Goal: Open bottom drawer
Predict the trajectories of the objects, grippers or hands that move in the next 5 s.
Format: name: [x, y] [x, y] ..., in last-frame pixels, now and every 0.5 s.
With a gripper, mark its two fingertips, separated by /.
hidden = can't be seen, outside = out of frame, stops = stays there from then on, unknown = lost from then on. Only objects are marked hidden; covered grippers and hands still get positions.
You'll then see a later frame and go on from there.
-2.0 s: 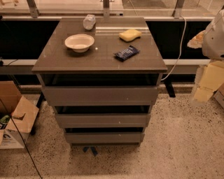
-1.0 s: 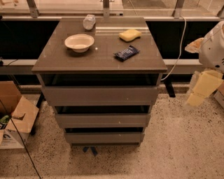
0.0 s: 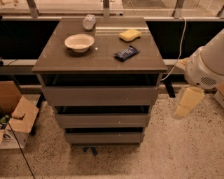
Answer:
robot gripper: [175, 64]/[176, 118] [168, 73]/[169, 124] [161, 80]/[161, 127] [155, 87]/[154, 129] [152, 93]/[150, 132] [151, 97]/[149, 136] [149, 100]/[144, 139] [148, 103]/[142, 141] [147, 105]/[141, 142] [144, 109]/[138, 145] [142, 114]/[140, 149]

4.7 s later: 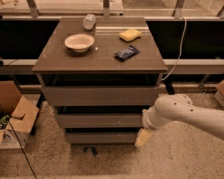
robot gripper: [143, 111]/[137, 146] [141, 116]/[141, 151] [140, 119]/[142, 154] [139, 122]/[141, 156] [137, 125]/[138, 158] [135, 128]/[135, 159] [133, 130]/[133, 160] [132, 131]/[130, 160] [131, 130]/[128, 157] [131, 129]/[127, 155] [130, 129]/[126, 153]

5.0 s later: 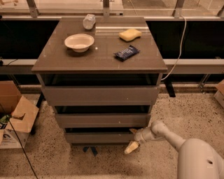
grey bottom drawer: [104, 136] [104, 136] [104, 136] [104, 139] [104, 144] [104, 145] [104, 145] [104, 145] [104, 145] [104, 147] [103, 149]
robot gripper: [130, 129]/[126, 153] [129, 130]/[125, 153] [128, 130]/[124, 153] [127, 137]/[124, 149] [126, 145]/[126, 148] [126, 146]/[126, 149] [126, 145]/[126, 154] [129, 143]/[127, 162] [133, 144]/[131, 170] [133, 151]/[131, 170] [134, 156]/[132, 174]

